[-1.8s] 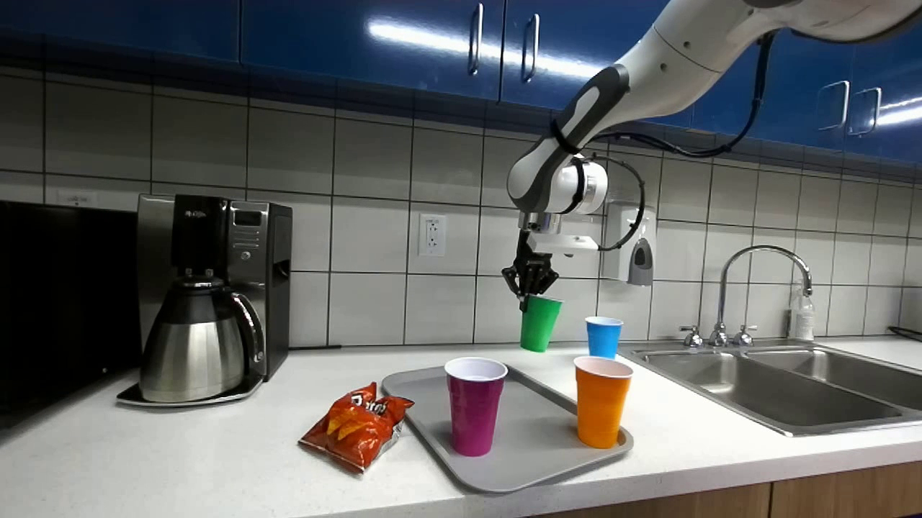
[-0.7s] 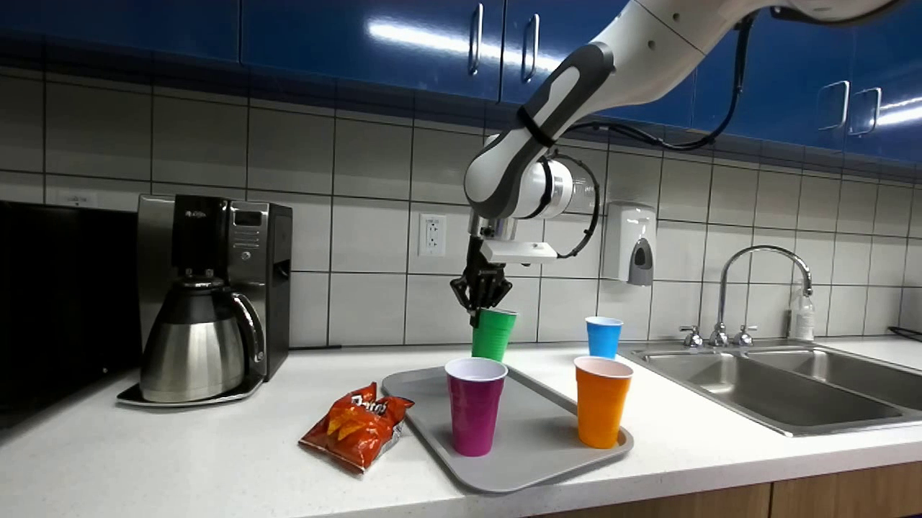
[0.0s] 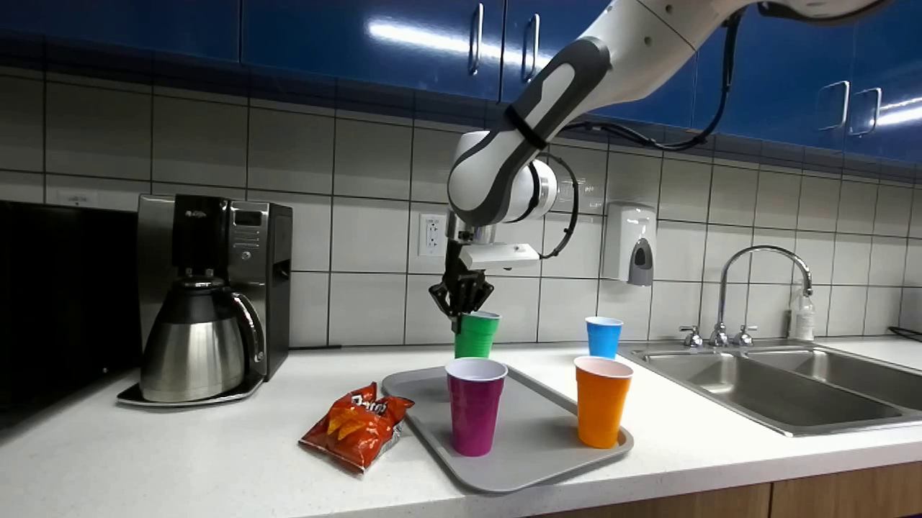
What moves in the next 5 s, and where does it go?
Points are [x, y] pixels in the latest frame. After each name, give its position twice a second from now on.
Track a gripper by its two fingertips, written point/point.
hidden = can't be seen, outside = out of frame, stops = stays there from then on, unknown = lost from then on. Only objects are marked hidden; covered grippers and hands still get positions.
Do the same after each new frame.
green plastic cup: [474, 344] [466, 357] [462, 366] [459, 368] stops
gripper: [457, 332]/[456, 332] [449, 346]/[447, 346] [444, 354]/[443, 355] [449, 356]/[440, 359] [461, 349]/[431, 360] [463, 333]/[425, 345] [471, 311]/[433, 319] [497, 303]/[460, 308] [528, 301]/[491, 303] [558, 298]/[522, 300] [580, 300]/[544, 302]

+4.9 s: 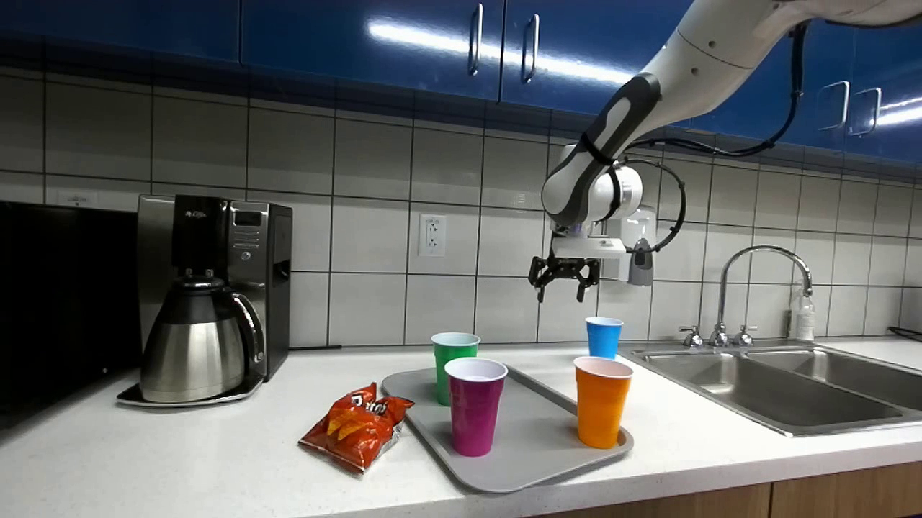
blue plastic cup: [604, 340] [604, 340] [604, 340] [604, 340] [604, 340] [604, 340] [602, 341] [600, 337] [598, 332] [591, 329] [578, 330]
gripper: [578, 300]/[542, 301] [590, 302]/[555, 303] [596, 309]/[563, 309] [597, 316]/[564, 317] [599, 323]/[567, 325] [601, 332]/[572, 334] [592, 336]/[582, 337] [587, 331]/[587, 331] [587, 323]/[586, 323] [580, 321]/[579, 321] [563, 319]/[562, 320]

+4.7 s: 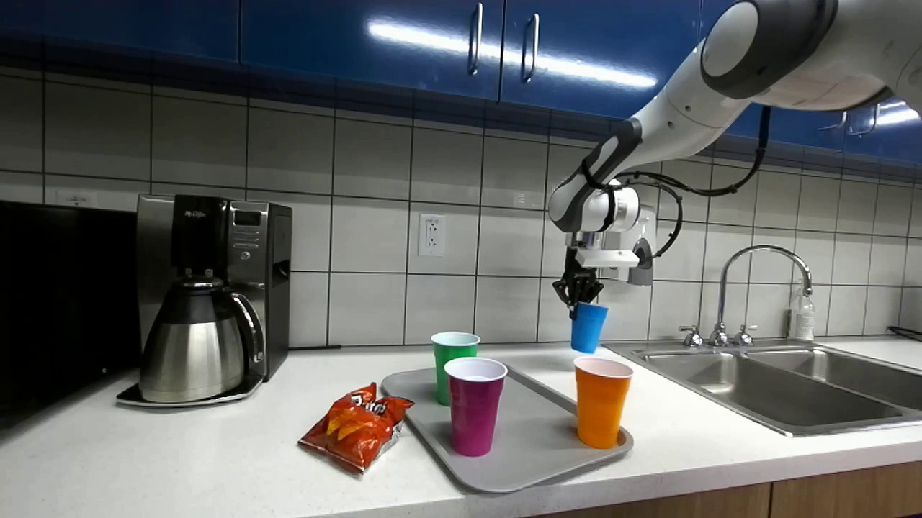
blue plastic cup: [588, 328] [573, 331] [558, 333] [545, 336] [537, 338] [529, 340] [521, 344] [517, 348] [513, 353] stops
gripper: [575, 319]/[574, 319] [558, 320]/[557, 320] [544, 321]/[544, 321] [534, 328]/[534, 328] [526, 325]/[525, 325] [523, 331]/[523, 331] [516, 335]/[516, 335] [511, 341]/[511, 341] [508, 346]/[508, 347] stops

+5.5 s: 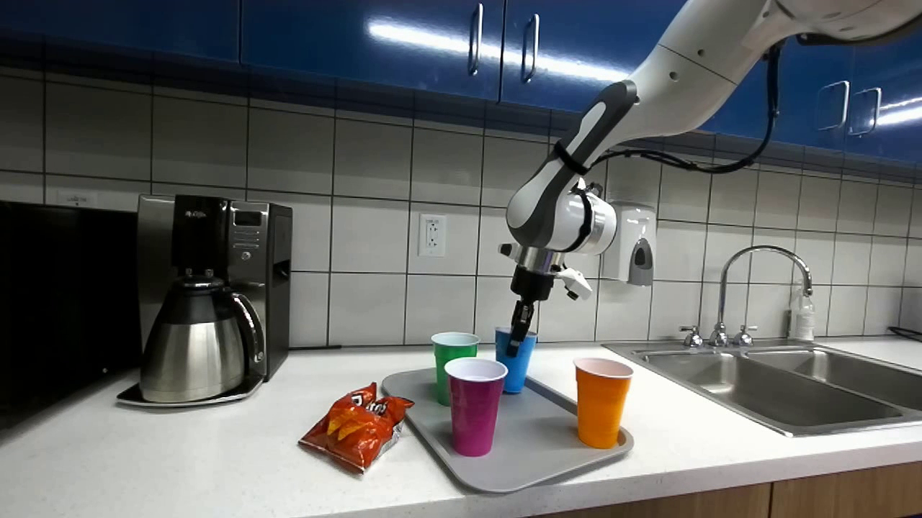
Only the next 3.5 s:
gripper: [511, 354]/[511, 355] [512, 347]/[512, 359] [512, 329]/[512, 346] [526, 321]/[520, 334] [546, 312]/[532, 320] [576, 312]/[559, 319] [605, 307]/[584, 312] [607, 308]/[585, 312]

